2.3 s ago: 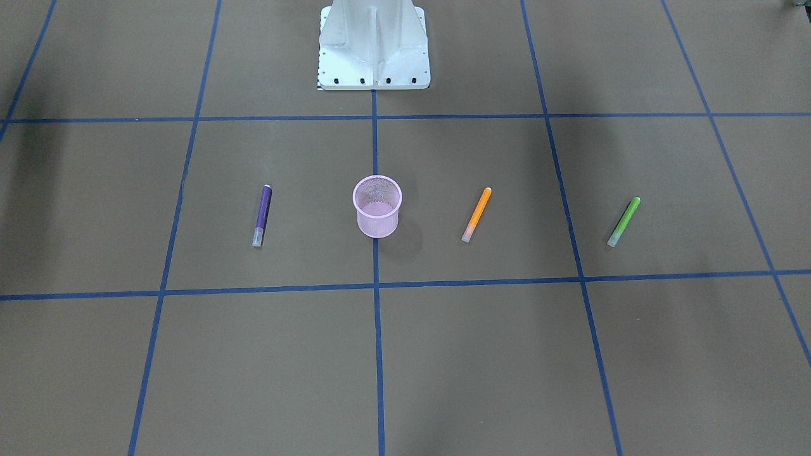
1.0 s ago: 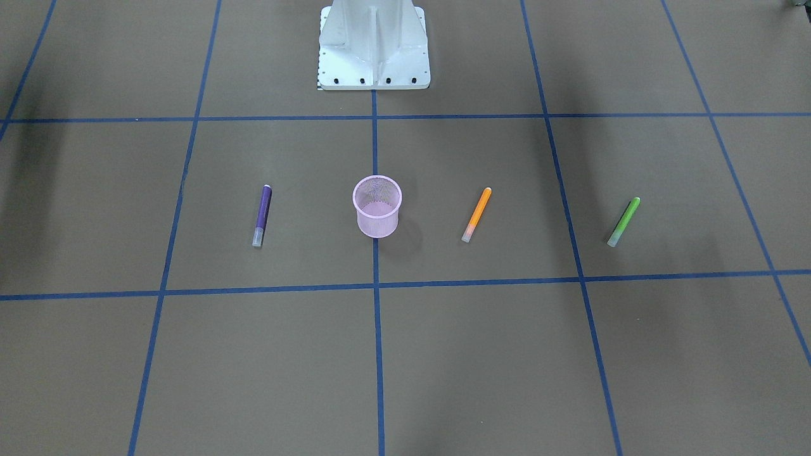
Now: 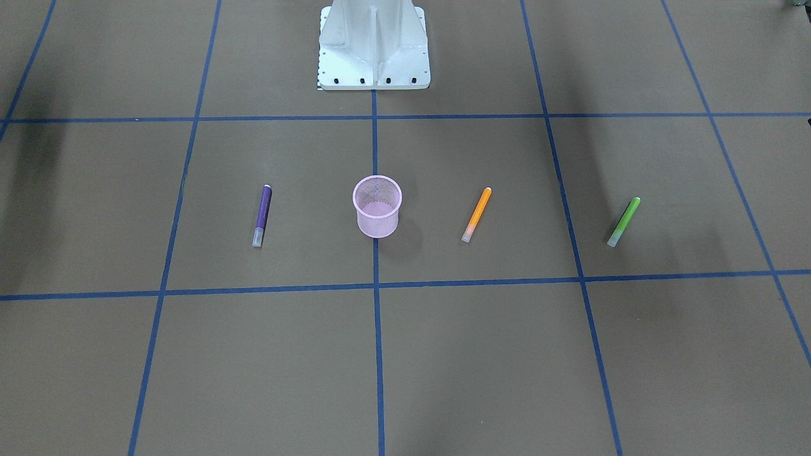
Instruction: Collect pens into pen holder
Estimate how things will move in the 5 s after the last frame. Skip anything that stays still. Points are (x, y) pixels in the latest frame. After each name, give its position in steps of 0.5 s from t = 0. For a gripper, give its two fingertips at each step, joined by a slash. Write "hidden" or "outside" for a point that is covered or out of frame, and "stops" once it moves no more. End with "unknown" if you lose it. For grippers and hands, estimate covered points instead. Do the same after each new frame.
yellow pen: hidden hidden hidden hidden hidden hidden hidden hidden hidden (250, 238) (285, 224)
robot's left gripper: outside outside outside outside outside outside outside outside outside/(804, 132) outside/(793, 134) outside/(783, 136)
robot's right gripper: outside outside outside outside outside outside outside outside (62, 271)/(52, 273) (219, 248)/(211, 251) (340, 208)/(331, 211)

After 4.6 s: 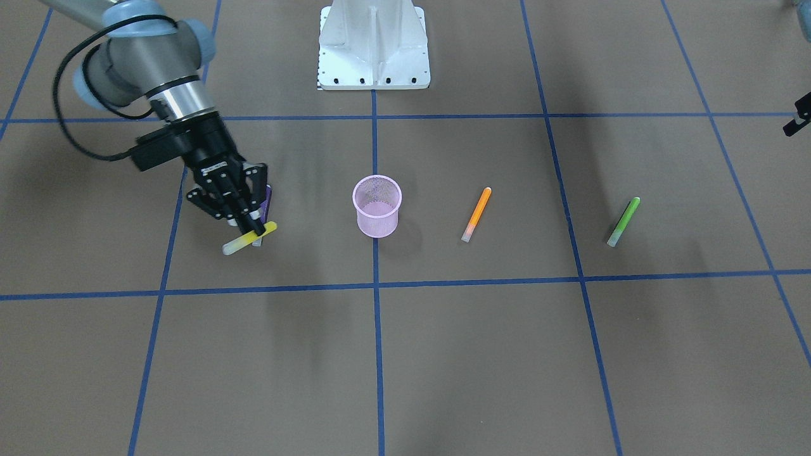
yellow pen: (250, 238) (296, 219) (343, 201) (368, 197) (375, 204) stops
robot's left gripper: outside/(789, 135) outside/(783, 136) outside/(773, 144) (765, 184)/(721, 170) (682, 211)/(640, 193) (652, 218)/(611, 197) (644, 227)/(605, 206) (640, 232)/(605, 212) (641, 236)/(609, 216) (634, 234)/(615, 222) (627, 230)/(620, 225)
robot's right gripper: (256, 238)/(248, 241) (350, 203)/(341, 206) (367, 194)/(359, 196) (376, 187)/(353, 194) (338, 181)/(291, 197) (179, 215)/(132, 226) (69, 227)/(20, 237) (33, 223)/outside (23, 218)/outside stops

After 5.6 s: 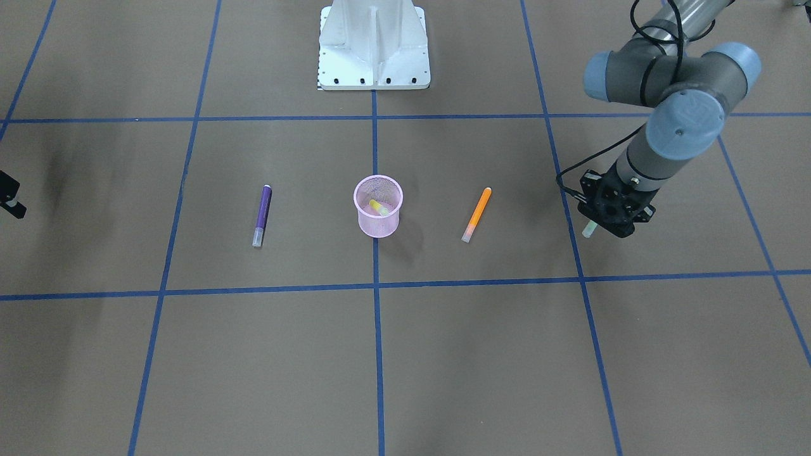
green pen: (601, 213) (494, 199) (397, 187) (388, 192) (379, 198) (371, 203) stops
robot's left gripper: (599, 217)/(591, 212) (499, 188)/(491, 182) (401, 190)/(394, 185) (361, 196)/(353, 191) (370, 206)/(351, 194) (461, 216)/(434, 202) (581, 209)/(550, 198) (643, 207)/(601, 199) (649, 201)/(606, 192) (649, 195)/(605, 186) (648, 194)/(605, 185)
robot's right gripper: (20, 218)/outside (18, 219)/outside (17, 223)/outside (17, 225)/outside (19, 228)/outside (114, 242)/(66, 247) (243, 224)/(198, 225) (287, 201)/(241, 200) (272, 214)/(230, 212) (269, 219)/(235, 218) (278, 224)/(246, 224)

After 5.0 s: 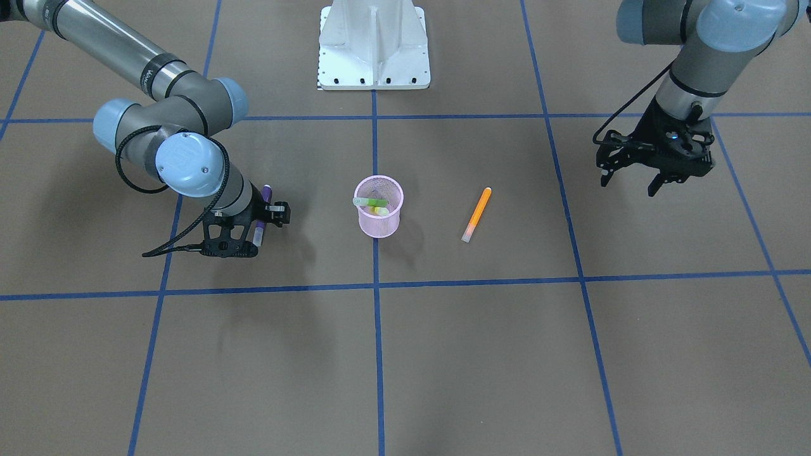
purple pen: (262, 215) (265, 214) (274, 209) (294, 201) (329, 190) (357, 191) (370, 192) stops
robot's left gripper: (648, 195)/(605, 185) (649, 195)/(605, 185) (647, 195)/(604, 185) (645, 195)/(602, 185) (645, 197)/(602, 187) (646, 197)/(602, 187) (644, 198)/(601, 189) (618, 209)/(576, 199) (548, 212)/(511, 199) (507, 205)/(465, 187) (492, 227)/(458, 209)
robot's right gripper: (279, 224)/(247, 224) (268, 224)/(260, 224) (274, 219)/(265, 218) (297, 208)/(288, 207) (334, 195)/(324, 195) (363, 197)/(354, 197) (370, 198)/(356, 198) (345, 182)/(295, 185) (245, 208)/(191, 210) (111, 231)/(53, 235) (25, 234)/outside

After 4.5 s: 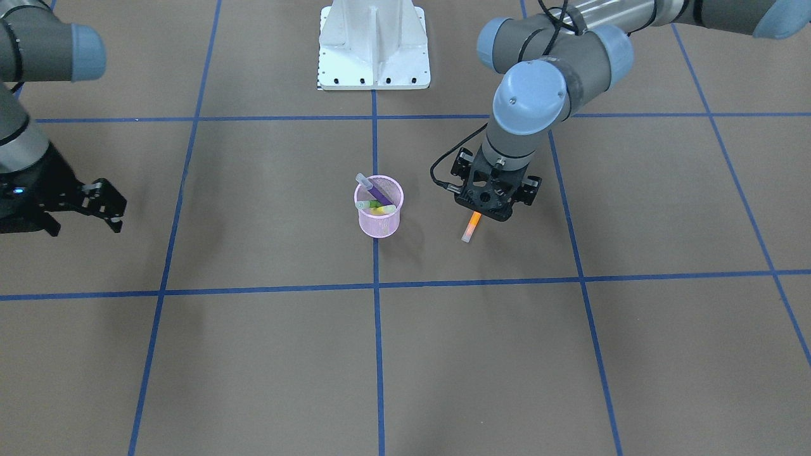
robot's left gripper: (509, 205)/(466, 187) (492, 226)/(458, 209) (486, 229)/(458, 214) (476, 224)/(469, 220) (478, 225)/(473, 223) (487, 231)/(467, 221) (488, 231)/(465, 219) (488, 230)/(466, 219) (487, 228)/(468, 219) (482, 225)/(474, 222) (481, 225)/(474, 221)
robot's right gripper: (114, 231)/(57, 235) (27, 234)/outside (14, 231)/outside (12, 232)/outside stops

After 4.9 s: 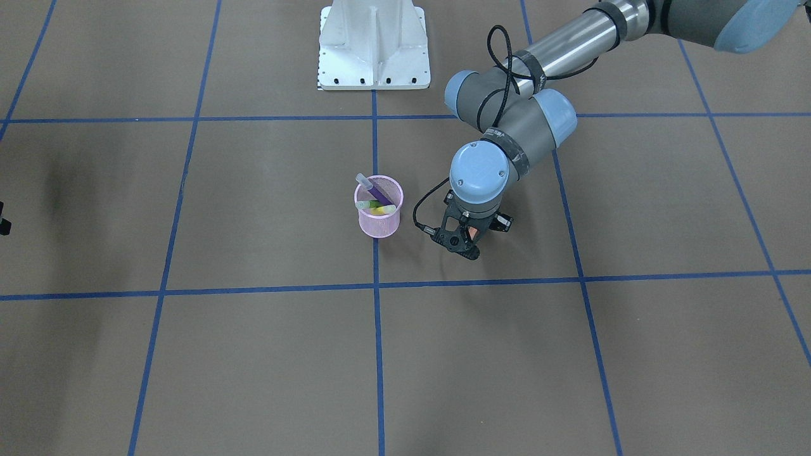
orange pen: (479, 218) (451, 205) (423, 192) (399, 182) (384, 182) (370, 183) (372, 190) stops
robot's left gripper: (481, 225)/(474, 221) (480, 226)/(473, 223) (451, 207)/(443, 203) (392, 182)/(384, 177) (374, 183)/(367, 179) (371, 187)/(364, 182) (388, 196)/(357, 178) (486, 223)/(439, 206) (685, 218)/(634, 206) outside/(771, 187) outside/(807, 173)
robot's right gripper: (6, 232)/outside (6, 233)/outside (5, 233)/outside (2, 234)/outside outside outside outside outside outside outside outside

